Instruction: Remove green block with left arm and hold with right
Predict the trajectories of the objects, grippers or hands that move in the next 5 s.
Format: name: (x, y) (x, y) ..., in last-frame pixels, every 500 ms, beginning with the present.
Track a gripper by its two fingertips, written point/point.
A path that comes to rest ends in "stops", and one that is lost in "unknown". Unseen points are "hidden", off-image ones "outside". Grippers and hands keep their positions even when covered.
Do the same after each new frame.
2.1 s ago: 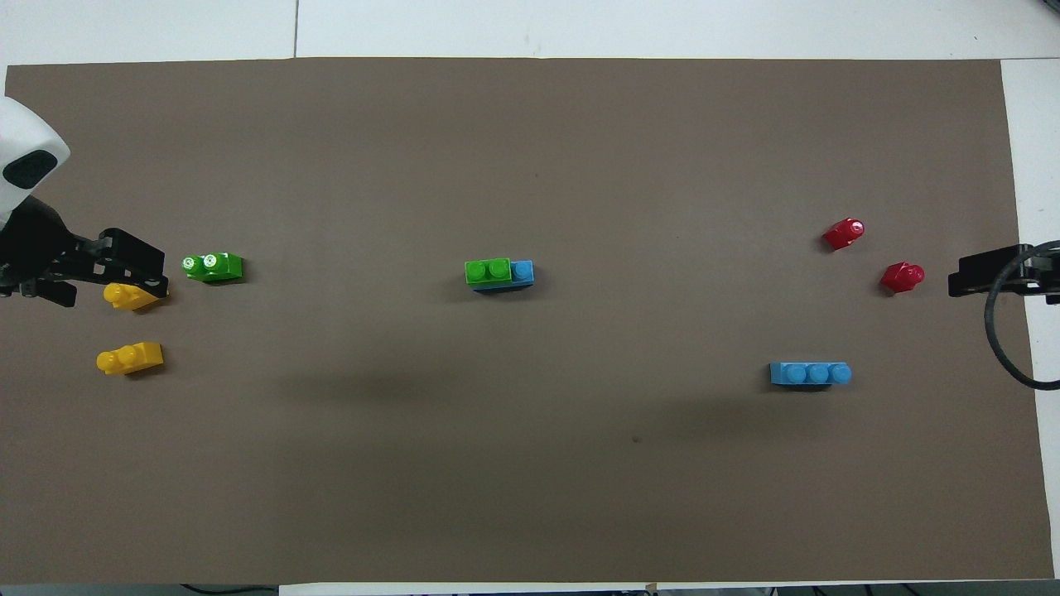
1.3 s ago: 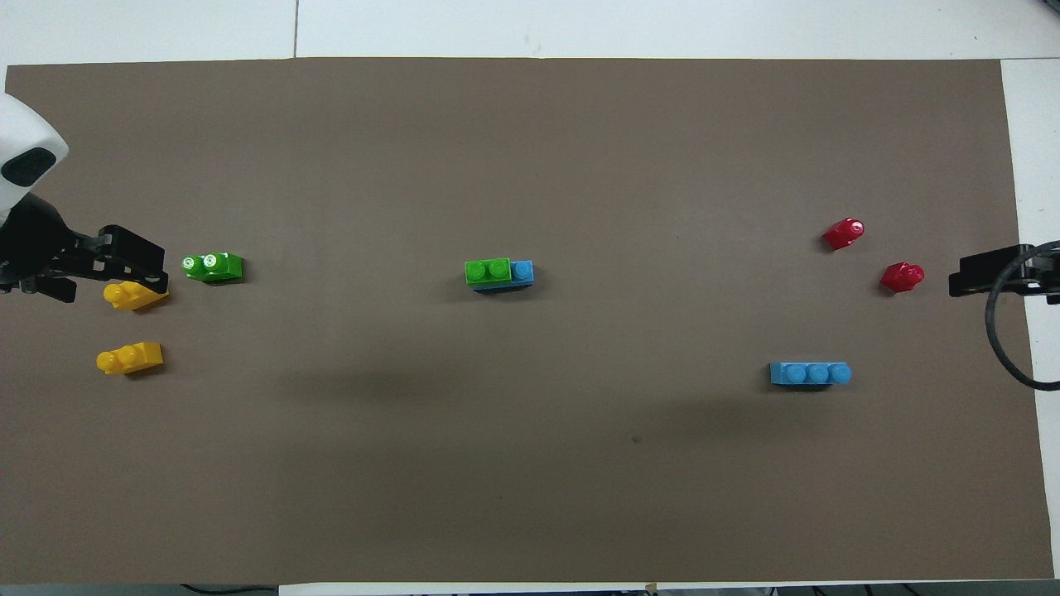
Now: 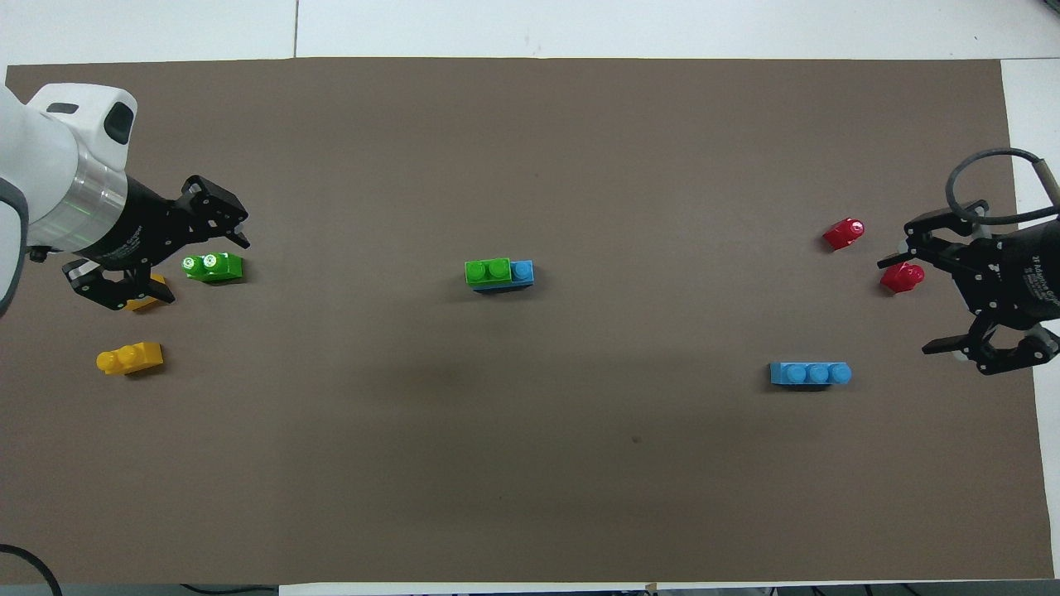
robot's left gripper: (237, 241)/(167, 291) (288, 212)/(253, 283) (381, 220)/(373, 291) (453, 220)/(457, 286) (479, 228)/(487, 290) (486, 242)/(497, 301) (483, 242)/(495, 301) (479, 249)/(492, 307) stops
robot's right gripper: (929, 341)/(887, 264) (835, 344)/(811, 269) (763, 335)/(749, 265) (698, 314)/(690, 247) (653, 304)/(648, 240) (616, 297)/(613, 234) (584, 300)/(583, 240) (565, 298)/(566, 238) (547, 293)/(547, 234) (537, 293)/(537, 235) (529, 296)/(528, 239)

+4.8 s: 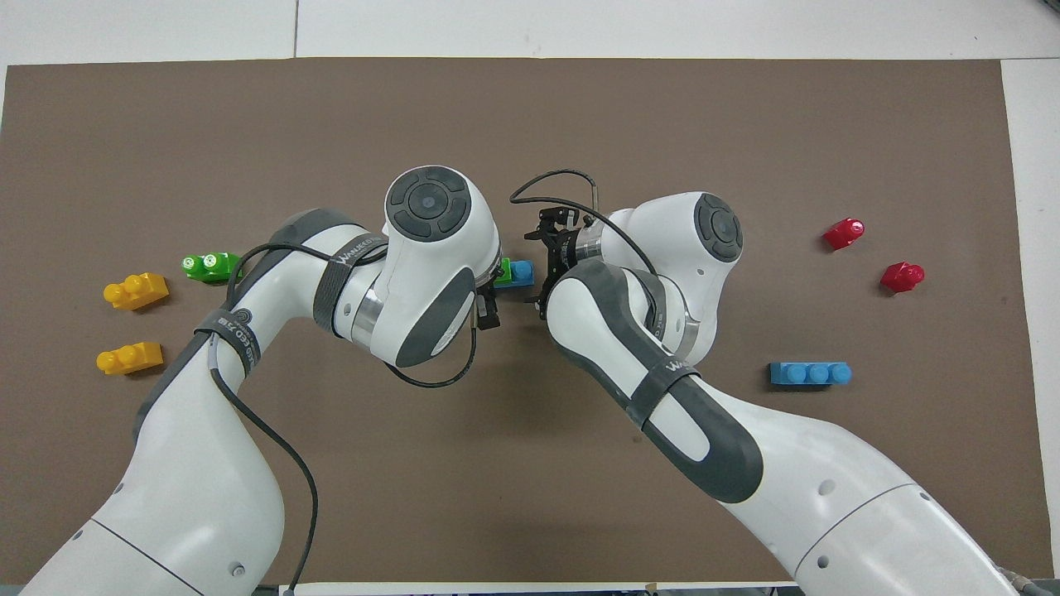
green toy block: (487, 272) (487, 272) (487, 272) (488, 270) (490, 268) (490, 268) (487, 270) (468, 268) (389, 294) (295, 337) (227, 368)
long blue toy block: (500, 275) (500, 275) (500, 275) (500, 273) (502, 272) (502, 272) (499, 273) (497, 272) (549, 236) (652, 228) (735, 236)
robot's left gripper: (475, 249)/(488, 306) (474, 253)/(487, 310) (476, 254)/(489, 311) (476, 254)/(489, 312) (476, 252)/(490, 309) (478, 252)/(489, 300) (475, 257)/(480, 280) (454, 255)/(455, 279) (382, 271)/(374, 295) (293, 329)/(271, 346) (215, 343)/(191, 352)
robot's right gripper: (531, 296)/(530, 238) (527, 296)/(527, 238) (521, 290)/(521, 250) (521, 280)/(521, 260) (521, 279)/(522, 259) (521, 279)/(522, 259) (518, 282)/(519, 261) (519, 281)/(519, 260) (559, 252)/(559, 231) (700, 221)/(696, 199) (753, 247)/(749, 226)

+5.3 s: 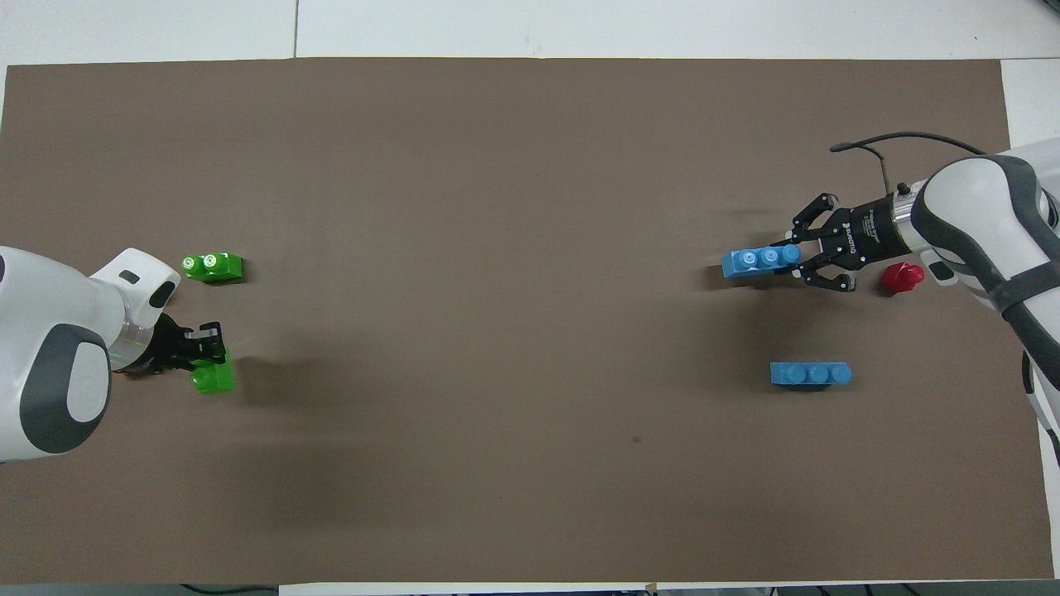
robot's left gripper: (216, 354)/(193, 361) (229, 356)/(207, 362) (230, 354)/(208, 360) (245, 352)/(194, 365) (230, 328)/(168, 343) (195, 301)/(126, 317) (169, 287)/(91, 304) (163, 276)/(86, 292) (148, 267)/(65, 284) (163, 269)/(81, 284) (153, 262)/(66, 275)
robot's right gripper: (777, 269)/(773, 248) (785, 277)/(782, 256) (781, 278)/(779, 258) (787, 278)/(779, 227) (810, 258)/(798, 193) (843, 250)/(804, 186) (923, 267)/(852, 228) (966, 265)/(882, 251) (993, 266)/(905, 261) (1007, 269)/(916, 267) (1007, 270)/(916, 267)

